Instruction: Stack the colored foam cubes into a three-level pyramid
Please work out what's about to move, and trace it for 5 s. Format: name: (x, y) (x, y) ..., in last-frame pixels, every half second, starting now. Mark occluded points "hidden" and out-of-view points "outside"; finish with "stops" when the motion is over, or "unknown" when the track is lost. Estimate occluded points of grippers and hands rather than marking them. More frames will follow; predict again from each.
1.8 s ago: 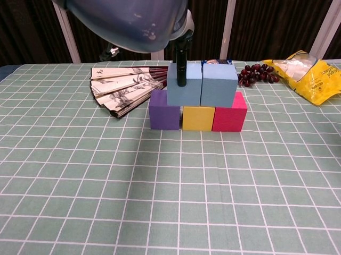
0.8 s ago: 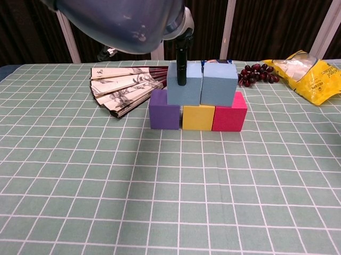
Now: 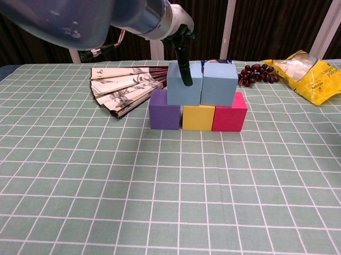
robot's left hand: (195, 62) (212, 68) (215, 72) (214, 73) (213, 74) (211, 72) (207, 61) (185, 39) (106, 15) (19, 34) outside

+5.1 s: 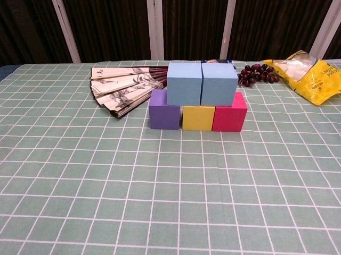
green foam cube: hidden hidden hidden hidden hidden hidden (339, 61) (294, 35) (238, 27) (217, 37) (208, 43)
robot's right hand: outside outside outside outside outside outside outside (303, 17) (240, 15) (218, 28) (208, 33)

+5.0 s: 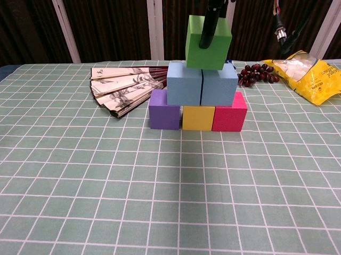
green foam cube: (208, 43) (213, 46) (214, 49) (214, 48) (212, 47) (215, 47) (214, 51) stops
robot's right hand: (208, 33) (213, 37) (213, 39) (214, 39) (210, 38) (214, 38) (213, 42) (212, 43) (211, 46) (209, 46) (206, 37)

